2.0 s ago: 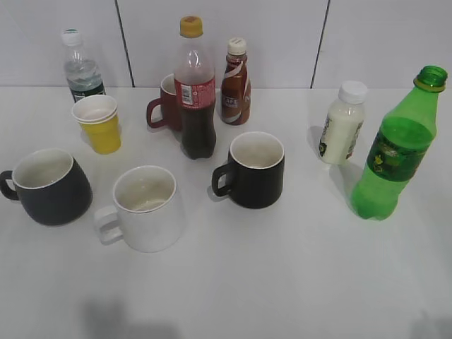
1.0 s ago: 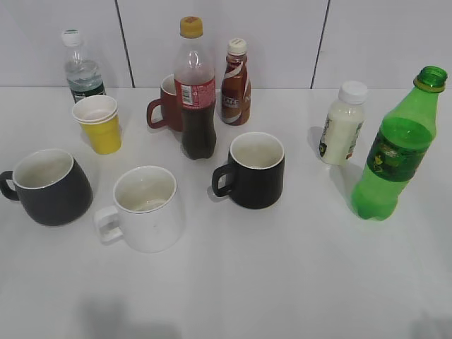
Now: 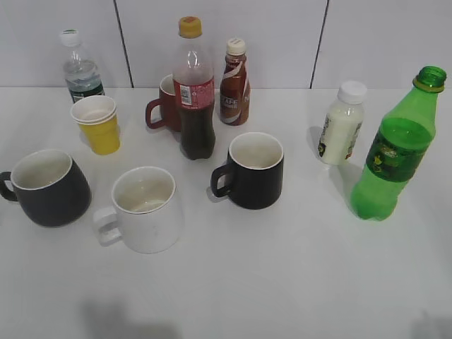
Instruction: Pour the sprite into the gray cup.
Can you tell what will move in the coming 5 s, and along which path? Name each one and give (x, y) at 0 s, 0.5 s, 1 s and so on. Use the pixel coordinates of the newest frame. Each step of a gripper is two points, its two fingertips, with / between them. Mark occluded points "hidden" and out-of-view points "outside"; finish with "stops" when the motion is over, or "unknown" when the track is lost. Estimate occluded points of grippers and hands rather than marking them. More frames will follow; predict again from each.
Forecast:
gray mug: (50, 187) (50, 187) (50, 187) (50, 187) (50, 187) (50, 186) (57, 184) (64, 183) (57, 173) (34, 143) (32, 133)
robot's left gripper: outside outside outside outside/(10, 197) outside/(19, 202) (5, 185)/(25, 188) (15, 172)/(34, 176) (35, 172)/(46, 175) (37, 168)/(41, 169) outside outside/(0, 120)
robot's right gripper: outside outside outside outside outside outside outside outside outside outside (410, 160)/outside

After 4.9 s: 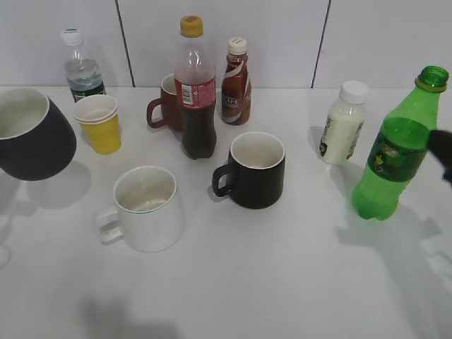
gray mug: (32, 133) (35, 130) (49, 134) (95, 159) (155, 183) (197, 187) (206, 185) (208, 183) (209, 182) (163, 166) (87, 141)
green Sprite bottle: (398, 148) (397, 145) (397, 144) (376, 136) (331, 120) (299, 106) (302, 99) (305, 93) (307, 87) (334, 87) (380, 90)
robot's left gripper: outside (3, 119)/(7, 120) outside/(1, 110) (61, 138)/(66, 139) (115, 132)/(119, 134) (162, 151)/(166, 153) (171, 148)/(175, 150) (172, 145)/(176, 148) (173, 144)/(176, 147) (175, 137)/(179, 139) (46, 90)/(50, 91)
robot's right gripper: (434, 142)/outside (378, 166)/(422, 161) (365, 158)/(400, 155) (363, 152)/(391, 142) (304, 144)/(324, 118) (295, 121)/(305, 87) (304, 101)/(311, 66) (310, 91)/(314, 56) (312, 91)/(316, 56) (290, 128)/(305, 96) (382, 104)/(414, 97)

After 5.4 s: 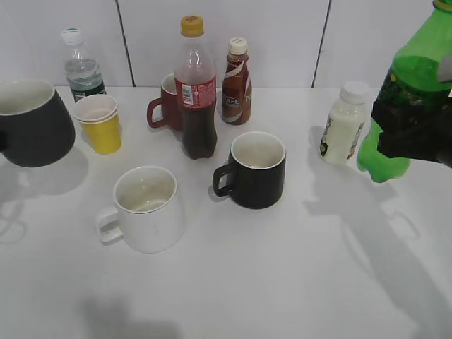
gray mug: (32, 123) (51, 156) (61, 174) (60, 177) stops
green Sprite bottle: (412, 93) (410, 90) (409, 88) (409, 88) (412, 99) (410, 136) (407, 149) stops
robot's left gripper: outside (21, 155)/(25, 156) (26, 170)/(31, 170) (23, 171)/(33, 172) (10, 205)/(25, 206) outside/(12, 175) outside outside outside stops
robot's right gripper: (381, 108)/(411, 102) (374, 108)/(404, 100) (374, 108)/(404, 100) (374, 108)/(404, 100) (387, 112)/(417, 110) (381, 154)/(409, 151) (377, 156)/(419, 154) (418, 15)/outside outside outside outside

